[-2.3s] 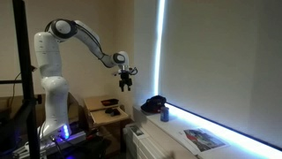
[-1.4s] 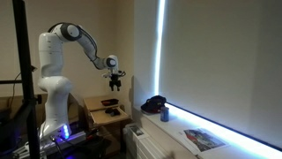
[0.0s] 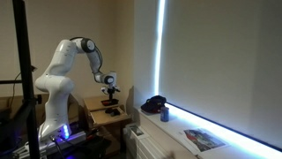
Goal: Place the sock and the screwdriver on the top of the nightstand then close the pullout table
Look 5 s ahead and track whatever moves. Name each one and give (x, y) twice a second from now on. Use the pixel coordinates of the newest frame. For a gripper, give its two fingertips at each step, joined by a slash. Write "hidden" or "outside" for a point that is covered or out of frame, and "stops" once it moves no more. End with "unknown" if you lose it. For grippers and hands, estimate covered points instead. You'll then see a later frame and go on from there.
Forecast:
black sock: (112, 112) (112, 112) (112, 112) (113, 111) (108, 105) (100, 97) (96, 94) (94, 98) (94, 102) stops
gripper: (111, 104)/(110, 102) (112, 111)/(114, 107) (112, 112)/(115, 109) (114, 113)/(115, 111) (109, 105)/(109, 105) (99, 94)/(99, 93) (98, 94)/(98, 93) (93, 97)/(93, 96) (95, 102)/(95, 102) (93, 104)/(93, 104) (93, 102)/(92, 99)

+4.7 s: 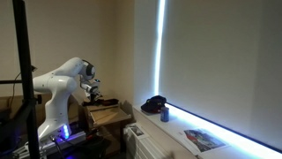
red-handled screwdriver: (108, 102) (108, 102) (108, 102) (108, 102) (108, 102) (108, 102) (108, 102) (108, 102) (109, 102) (108, 101) (102, 98)
gripper: (92, 104)/(91, 102) (97, 99)/(95, 95) (105, 94)/(103, 91) (108, 99)/(108, 96) (108, 101)/(108, 97) (108, 103)/(108, 99) (107, 104)/(107, 100) (107, 105)/(107, 102) (107, 104)/(107, 103) (107, 103)/(107, 101) (106, 96)/(105, 95)

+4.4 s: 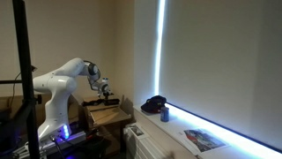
red-handled screwdriver: (109, 102) (104, 99) (98, 95) (93, 94) (89, 100) (88, 105) (90, 106) stops
gripper: (107, 103)/(107, 102) (107, 98)/(106, 96) (98, 92)/(97, 90) (89, 94)/(89, 93) (86, 101)/(85, 100) (88, 107)/(87, 106) (90, 108)/(89, 107) (91, 108)/(89, 106) (91, 107)/(88, 104) (91, 104)/(89, 101) (110, 99)/(109, 96)

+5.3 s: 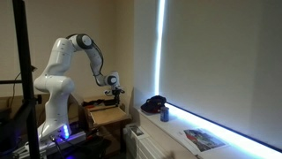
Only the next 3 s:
gripper: (117, 106)/(118, 104) (114, 112)/(117, 110) (113, 124)/(117, 122) (113, 129)/(118, 127) (109, 128)/(113, 125) (101, 123)/(102, 120) (105, 118)/(104, 114)

